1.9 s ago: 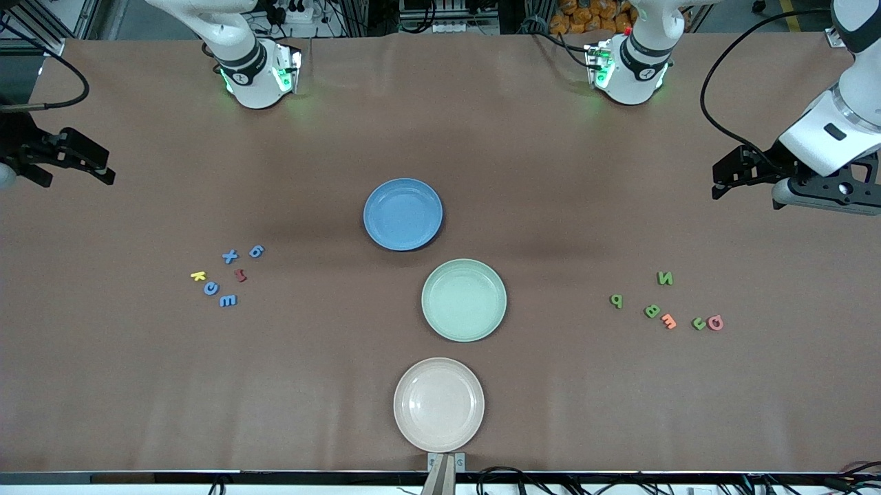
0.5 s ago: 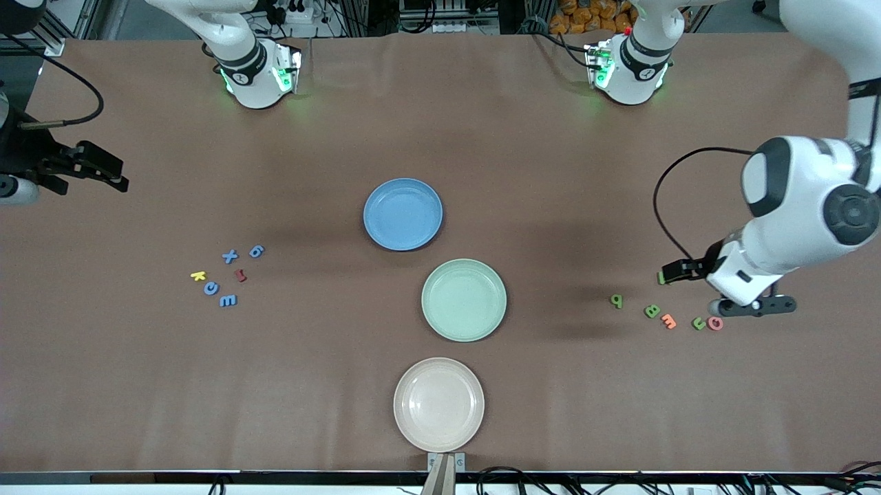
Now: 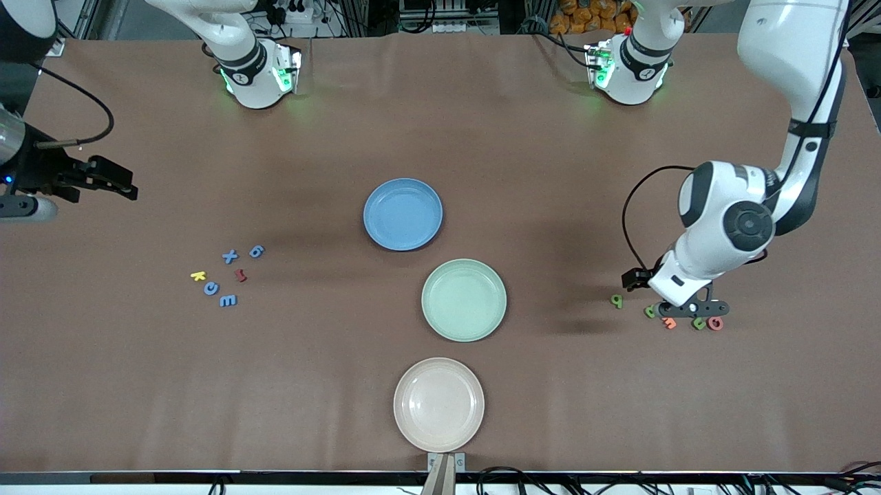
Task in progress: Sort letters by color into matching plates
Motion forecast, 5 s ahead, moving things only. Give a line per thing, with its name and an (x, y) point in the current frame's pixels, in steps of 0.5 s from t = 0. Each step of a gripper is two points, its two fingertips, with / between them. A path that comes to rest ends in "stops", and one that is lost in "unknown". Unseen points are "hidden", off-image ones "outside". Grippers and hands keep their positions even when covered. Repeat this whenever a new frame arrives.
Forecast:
green letter P: (617, 300) (617, 300) hidden hidden hidden hidden hidden hidden hidden (474, 292) (474, 292)
robot's left gripper: (630, 289)/(670, 287) (615, 303)/(652, 300) (606, 306)/(642, 303) (605, 304)/(630, 301) (609, 304)/(619, 303) (578, 316)/(588, 312) (491, 289)/(501, 285) (467, 294)/(484, 287) (517, 321)/(551, 307) (588, 328)/(623, 314) (634, 320)/(664, 302)
robot's right gripper: (82, 197)/(135, 195) (110, 237)/(157, 236) (159, 266)/(200, 265) (199, 286)/(235, 283) (210, 291)/(244, 288) (217, 298)/(249, 294) (217, 302)/(247, 297) (223, 305)/(239, 302) (232, 303)/(247, 300) (280, 282)/(296, 281) (356, 250)/(372, 249)

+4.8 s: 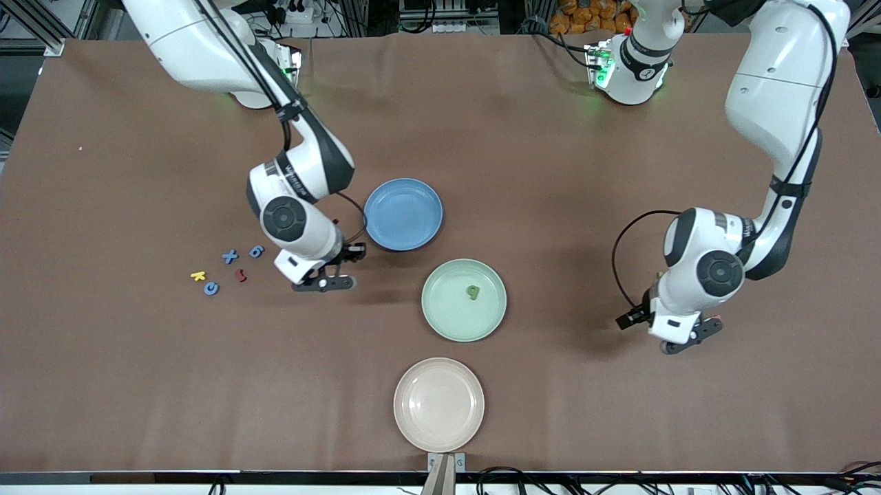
green letter B: hidden (652, 311) (652, 311) (652, 311) hidden hidden hidden hidden hidden hidden (458, 302)
robot's left gripper: (623, 323)/(655, 306) (629, 313)/(658, 296) (644, 312)/(672, 294) (641, 316)/(668, 297) (645, 319)/(665, 306) (648, 318)/(660, 310) (634, 325)/(645, 318) (569, 321)/(580, 314) (505, 300)/(517, 295) (462, 287)/(481, 281) (504, 306)/(536, 290)
robot's right gripper: (335, 260)/(351, 259) (387, 226)/(403, 225) (409, 199)/(425, 198) (393, 200)/(425, 199) (340, 219)/(377, 221) (271, 238)/(308, 240) (225, 269)/(257, 261) (206, 288)/(232, 274) (202, 294)/(225, 280) stops

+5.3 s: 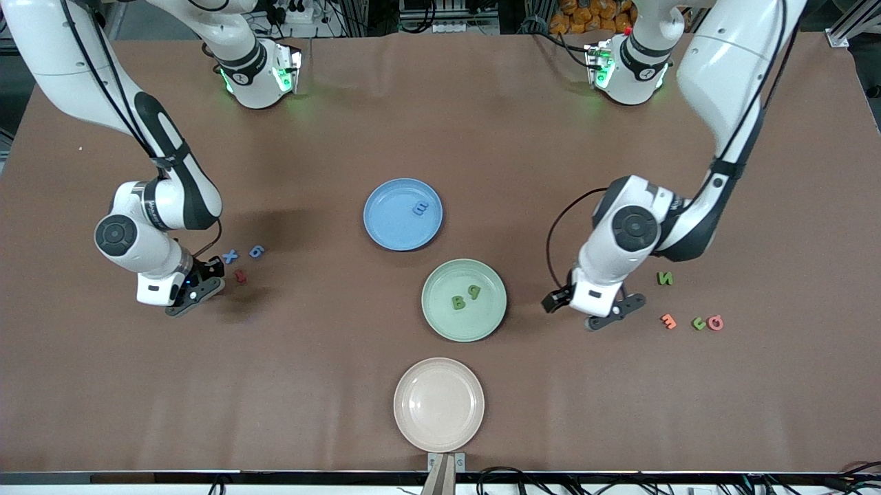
green letter N: (665, 278) hidden (665, 278) (665, 278) (665, 278) (665, 278) (650, 287) (591, 299) (514, 300) (480, 305) (478, 305)
robot's left gripper: (552, 309)/(584, 292) (593, 276)/(629, 268) (641, 260)/(677, 259) (650, 270)/(685, 270) (649, 277)/(682, 278) (660, 280)/(675, 281) (646, 289)/(659, 288) (569, 306)/(581, 302) (506, 303)/(517, 298) (485, 301)/(506, 291) (517, 321)/(547, 303)
robot's right gripper: (206, 292)/(219, 284) (204, 290)/(216, 282) (220, 282)/(233, 275) (275, 267)/(289, 263) (344, 240)/(358, 239) (387, 215)/(402, 215) (391, 211)/(405, 211) (380, 215)/(407, 214) (335, 229)/(365, 231) (268, 230)/(300, 240) (244, 228)/(271, 241)

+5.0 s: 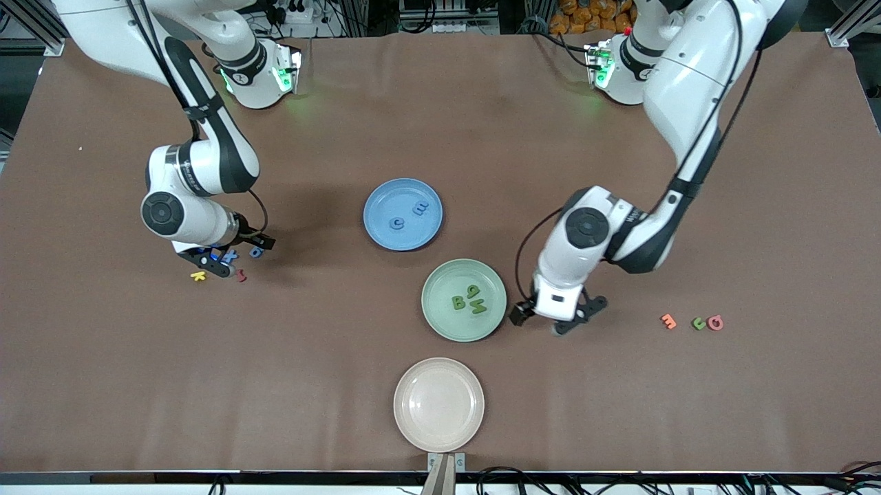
small rounded blue letter: (256, 252) (256, 252) (256, 252) (256, 252) (256, 252) (256, 252) hidden hidden hidden hidden (409, 198)
robot's left gripper: (518, 322)/(547, 303) (591, 334)/(619, 312) (637, 334)/(662, 308) (675, 331)/(697, 304) (684, 328)/(708, 304) (683, 330)/(707, 306) (683, 330)/(707, 307) (689, 332)/(713, 309) (694, 331)/(708, 317) (690, 331)/(699, 323) (648, 348)/(656, 339)
robot's right gripper: (244, 228)/(271, 241) (242, 237)/(265, 251) (246, 240)/(266, 252) (249, 242)/(265, 252) (248, 244)/(263, 254) (254, 250)/(261, 254) (273, 244)/(281, 248) (318, 233)/(326, 237) (364, 215)/(372, 219) (390, 203)/(398, 206) (395, 191)/(404, 195)

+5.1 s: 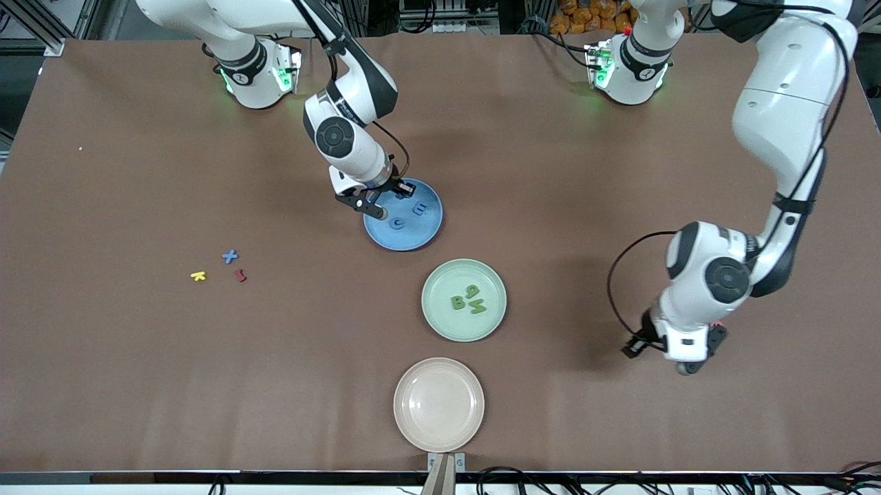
robot's left gripper: (632, 348)/(640, 339) (535, 328)/(544, 318) (477, 303)/(486, 295) (481, 316)/(505, 296) (546, 306)/(583, 293) (578, 269)/(617, 263) (602, 256)/(643, 253) (635, 249)/(681, 249) (674, 250)/(725, 247) (694, 245)/(748, 242) (708, 243)/(764, 242)
robot's right gripper: (396, 189)/(406, 193) (384, 185)/(412, 197) (326, 206)/(355, 218) (267, 233)/(302, 233) (230, 247)/(265, 235) (205, 258)/(239, 244) (212, 263)/(241, 249) (215, 264)/(240, 248) (218, 262)/(241, 247) (222, 262)/(238, 251) (223, 260)/(234, 253)

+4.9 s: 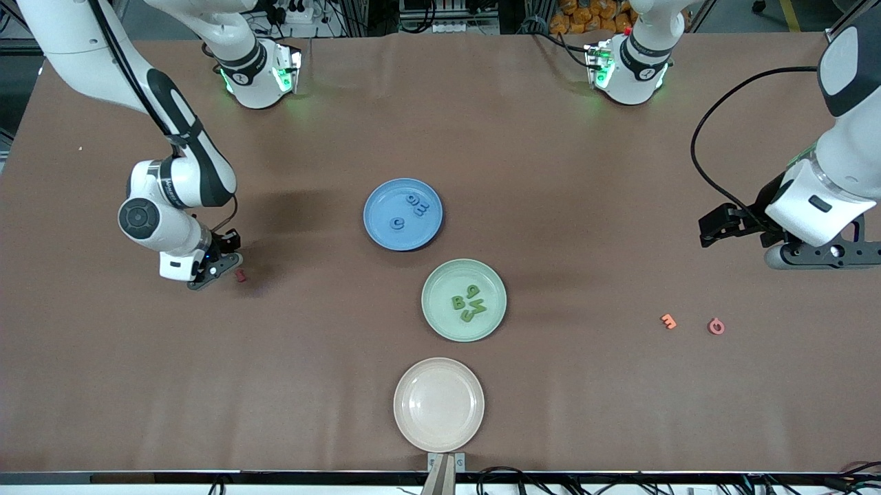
blue letter X: hidden hidden (274, 252) hidden hidden hidden hidden (381, 227) stops
robot's left gripper: (705, 243)/(760, 242) (744, 218)/(805, 222) (747, 192)/(812, 196) (755, 172)/(816, 172) (760, 198)/(820, 197) (731, 200)/(790, 204) (726, 200)/(786, 203) (719, 199)/(778, 203) (704, 195)/(764, 202) (694, 195)/(753, 199) (717, 201)/(775, 202)
robot's right gripper: (223, 261)/(234, 253) (234, 257)/(245, 250) (266, 250)/(278, 244) (307, 239)/(319, 235) (352, 226)/(364, 224) (380, 216)/(392, 216) (366, 217)/(399, 217) (328, 215)/(363, 216) (231, 203)/(269, 199) (97, 191)/(148, 185) (46, 184)/(103, 181)

